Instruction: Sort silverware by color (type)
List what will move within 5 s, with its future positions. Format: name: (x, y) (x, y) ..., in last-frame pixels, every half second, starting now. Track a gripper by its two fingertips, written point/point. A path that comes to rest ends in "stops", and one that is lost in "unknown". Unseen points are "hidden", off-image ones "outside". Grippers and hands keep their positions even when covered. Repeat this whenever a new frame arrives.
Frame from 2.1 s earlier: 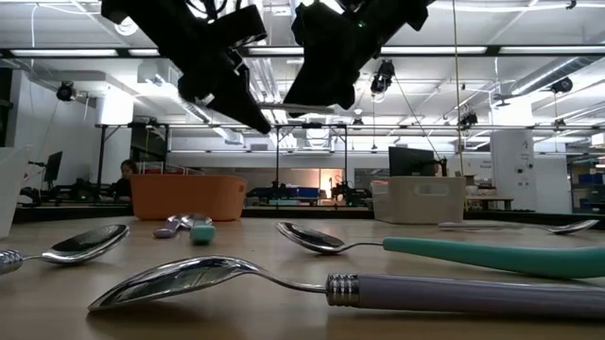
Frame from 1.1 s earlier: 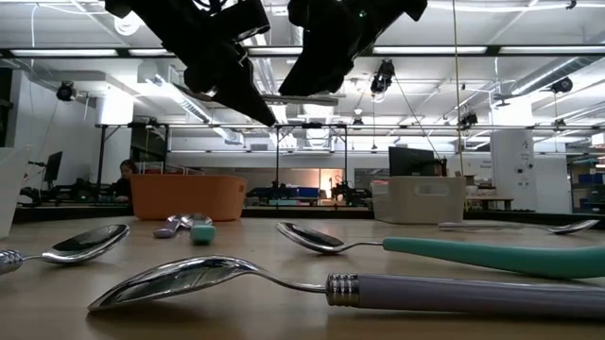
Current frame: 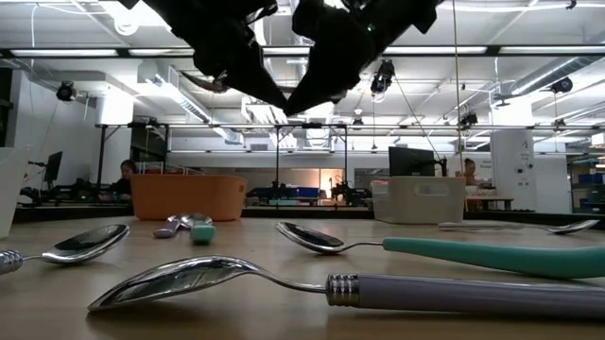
spoon with pale gray handle: (263, 88) (282, 92) (302, 96) (301, 70) (286, 23) (242, 19) (244, 16) (242, 19) (240, 17) (240, 18) (237, 24)
robot's left gripper: (285, 103)/(285, 104) (282, 79)/(282, 82) (246, 29)/(246, 27) (232, 11)/(235, 2) (232, 17)/(235, 5) (235, 28)/(240, 18) (237, 28)/(241, 17) (241, 14)/(243, 1) (243, 8)/(243, 7) (236, 4)/(236, 4) outside
robot's right gripper: (286, 114)/(286, 114) (289, 137)/(290, 138) (291, 116)/(292, 117) (295, 82)/(297, 83) (272, 32)/(273, 33) (237, 37)/(239, 37) (237, 35)/(239, 35) (238, 41)/(239, 41) (235, 45)/(241, 46) (235, 48)/(244, 51) (242, 63)/(251, 66)

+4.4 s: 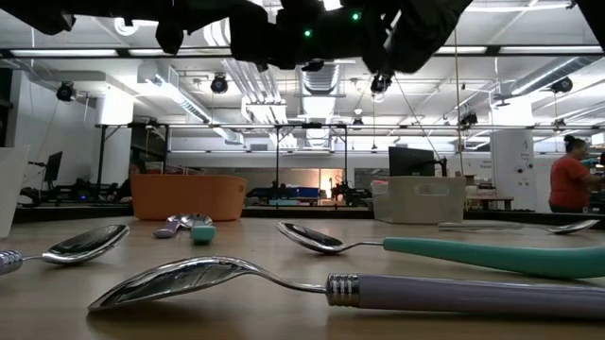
spoon with pale gray handle: (241, 17) (238, 23) (234, 29) (198, 48) (219, 66) (238, 71) (253, 73) (261, 76) (265, 78) (250, 78) (249, 82)
robot's left gripper: (237, 7)/(237, 6) outside outside (214, 36)/(214, 36) (232, 63)/(232, 62) (252, 66)/(252, 65) (264, 72)/(264, 69) (250, 68)/(251, 64) (254, 59)/(259, 55) (258, 77)/(266, 77) (259, 86)/(260, 87)
robot's right gripper: (233, 48)/(242, 50) (241, 58)/(250, 61) (251, 101)/(259, 101) (282, 58)/(284, 63) outside/(260, 9) (257, 5)/(256, 14) (255, 13)/(255, 14) (271, 53)/(271, 53) (294, 56)/(295, 56) (282, 53)/(282, 54) (281, 55)/(282, 56)

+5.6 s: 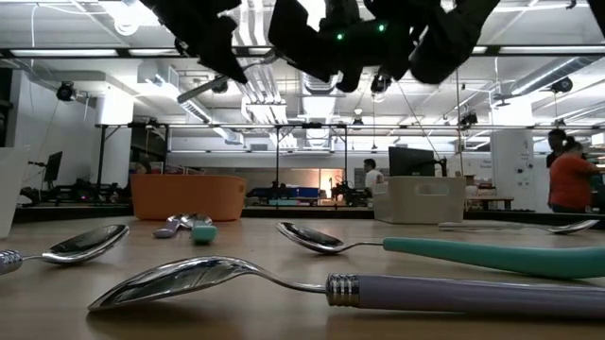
spoon with pale gray handle: (235, 73) (200, 120) (181, 154) (178, 166) (178, 171) (175, 177) (175, 180) hidden hidden hidden hidden
robot's left gripper: (244, 82)/(244, 82) (197, 142)/(197, 142) (180, 173)/(180, 173) (189, 178)/(188, 178) (186, 184)/(186, 184) (183, 191)/(183, 191) (182, 196)/(182, 196) (183, 196)/(183, 196) (187, 196)/(187, 196) (186, 204)/(186, 204) (187, 205)/(187, 205)
robot's right gripper: (276, 53)/(288, 61) (314, 62)/(326, 66) (333, 93)/(342, 89) (327, 113)/(333, 110) (330, 102)/(337, 99) (343, 101)/(351, 98) (351, 104)/(359, 100) (352, 105)/(360, 101) (356, 106)/(364, 102) stops

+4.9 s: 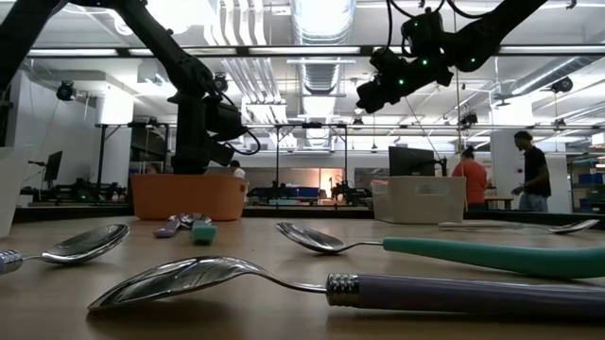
robot's left gripper: (187, 205)/(187, 205) (189, 200)/(190, 200) (223, 152)/(225, 150) (228, 99)/(230, 95) (224, 80)/(224, 74) (222, 91)/(223, 85) (227, 80)/(226, 72) (212, 92)/(209, 82) (220, 86)/(218, 77) (220, 86)/(218, 77) (213, 94)/(210, 86)
robot's right gripper: (357, 106)/(365, 102) (357, 107)/(365, 103) (353, 121)/(361, 121) (354, 125)/(360, 131) (363, 123)/(374, 134) (451, 148)/(463, 158) outside (447, 141)/(462, 157) (375, 152)/(390, 170) (410, 180)/(420, 186) (419, 182)/(433, 185)

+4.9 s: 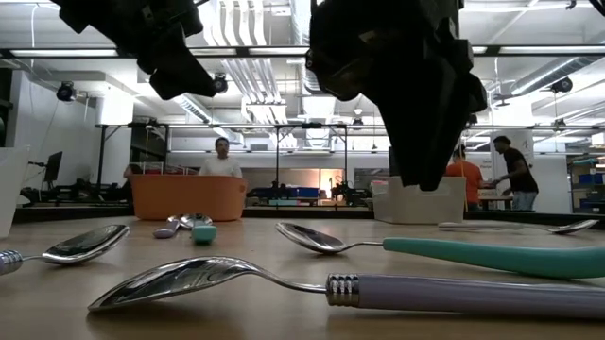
spoon with teal handle: (450, 251) (450, 251) (450, 251) (450, 250) (436, 240) (374, 155) (380, 138) (409, 161) (410, 179) (410, 187) (412, 192)
robot's left gripper: (213, 94)/(211, 85) (214, 94)/(211, 86) (215, 92)/(213, 84) (217, 89)/(214, 82) (225, 86)/(224, 80) (223, 88)/(223, 83) (218, 88)/(217, 82) stops
robot's right gripper: (421, 182)/(434, 185) (430, 191)/(444, 193) (460, 283)/(468, 271) (460, 283)/(465, 275) (437, 241)/(441, 239) (356, 126)/(361, 128) (374, 144)/(378, 145) (417, 162)/(421, 162) (421, 181)/(425, 181) (420, 186)/(423, 186) (418, 189)/(421, 189)

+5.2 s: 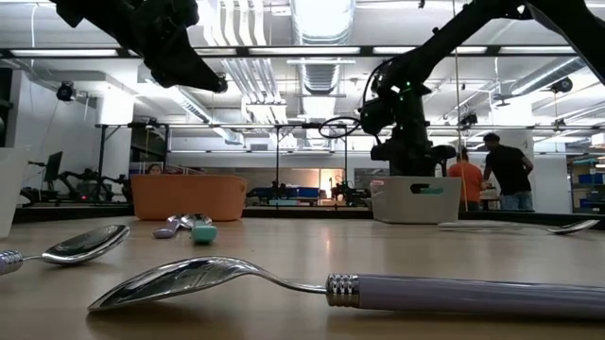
robot's left gripper: (218, 89)/(217, 84) (218, 89)/(217, 84) (218, 89)/(217, 84) (218, 89)/(217, 84) (218, 89)/(217, 84) (218, 89)/(217, 84) (218, 89)/(217, 84) (217, 90)/(216, 85) (218, 90)/(217, 85) (216, 92)/(215, 87) (203, 99)/(201, 87)
robot's right gripper: (420, 195)/(423, 194) (418, 202)/(422, 202) (418, 202)/(422, 202) (414, 202)/(425, 202) (406, 175)/(416, 175) (382, 140)/(391, 143) (385, 156)/(391, 158) (444, 195)/(446, 195) (443, 192)/(445, 191) (318, 148)/(320, 149) (290, 103)/(290, 104)

